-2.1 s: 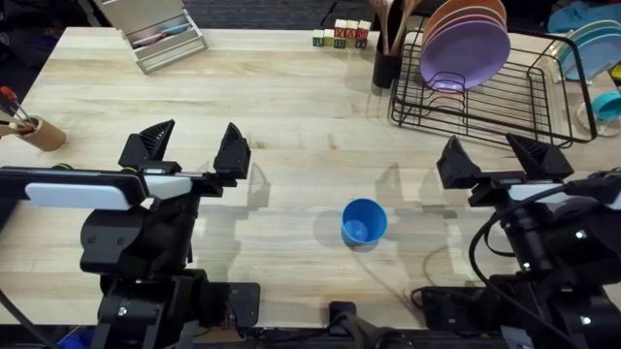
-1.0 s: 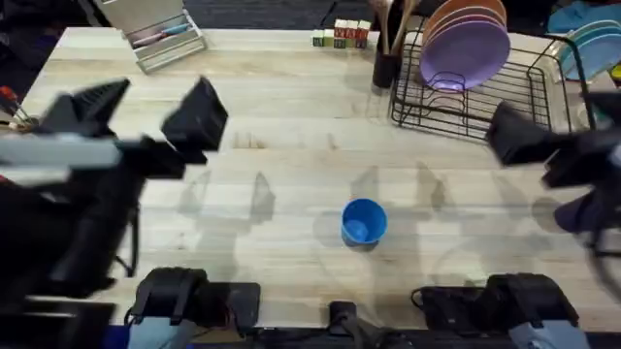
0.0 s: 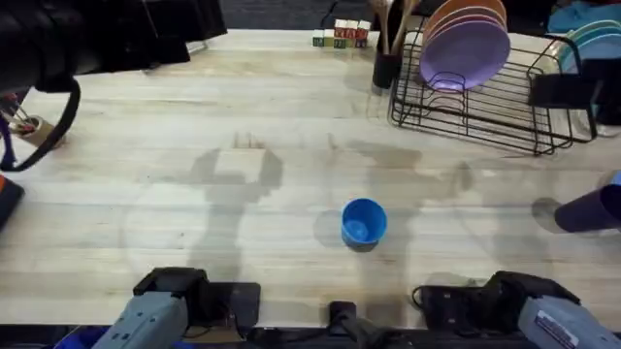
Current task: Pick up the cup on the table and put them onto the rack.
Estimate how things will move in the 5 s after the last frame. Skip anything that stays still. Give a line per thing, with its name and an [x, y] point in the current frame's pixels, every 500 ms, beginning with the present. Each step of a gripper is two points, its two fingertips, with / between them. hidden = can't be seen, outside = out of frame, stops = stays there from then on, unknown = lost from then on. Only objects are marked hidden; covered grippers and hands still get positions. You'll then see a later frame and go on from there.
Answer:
dark purple cup: [594, 209] [594, 209] [594, 209] [594, 209] [594, 209] [594, 209] [597, 206] [615, 200] hidden [528, 32] [495, 49]
robot's right gripper: [549, 88]/outside [612, 113]/outside [597, 141]/outside [583, 160]/outside [576, 166]/outside [547, 172]/[609, 195] [575, 195]/[575, 195] outside outside [555, 24]/[555, 24] [455, 55]/[455, 55]

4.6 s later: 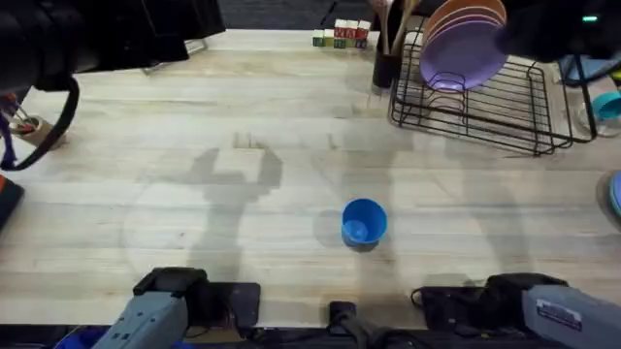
dark purple cup: [528, 32] [487, 53] [446, 74] [425, 83] [436, 74] [425, 79] [414, 90] [411, 92] stops
robot's right gripper: [520, 27]/[520, 27] [450, 59]/[450, 59] [421, 73]/[421, 73] [413, 90]/[413, 90] [429, 67]/[429, 67] [418, 75]/[418, 75] [406, 88]/[406, 88] [406, 88]/[406, 88] [405, 92]/[407, 91] [403, 92]/[414, 87] [393, 95]/[406, 89]

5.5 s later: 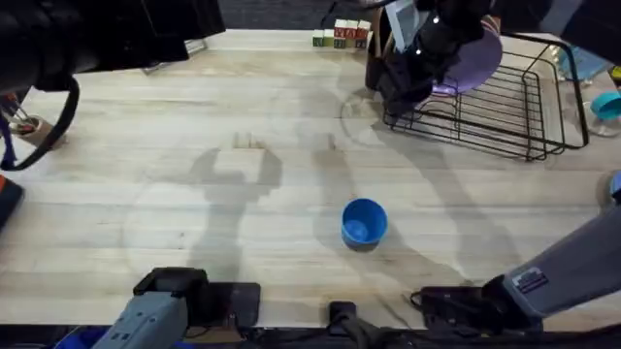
blue cup: [364, 223] [364, 223] [364, 223] [364, 223] [364, 223] [364, 223] [364, 223] [364, 223] [364, 223] [365, 223] [369, 164]
robot's right gripper: [393, 94]/[406, 87] [385, 97]/[400, 89] [377, 96]/[402, 78] [369, 103]/[406, 67] [408, 97]/[453, 53] [431, 159]/[472, 111] [392, 186]/[420, 143] [376, 202]/[402, 164] [364, 208]/[387, 178] [368, 201]/[369, 201] [367, 173]/[368, 173]

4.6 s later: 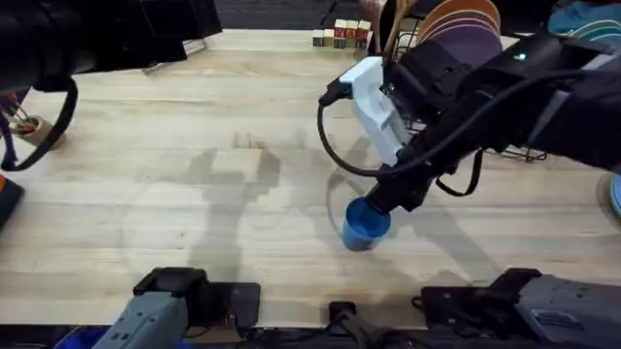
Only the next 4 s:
blue cup: [366, 223] [370, 149] [409, 75] [417, 59] [417, 62] [417, 66] [417, 70] [407, 83] [408, 88]
robot's right gripper: [368, 201]/[368, 201] [370, 142]/[370, 142] [429, 46]/[429, 46] [439, 31]/[439, 31] [427, 48]/[427, 48] [434, 46]/[434, 46] [432, 48]/[432, 48] [419, 65]/[420, 65] [415, 62]/[465, 30]

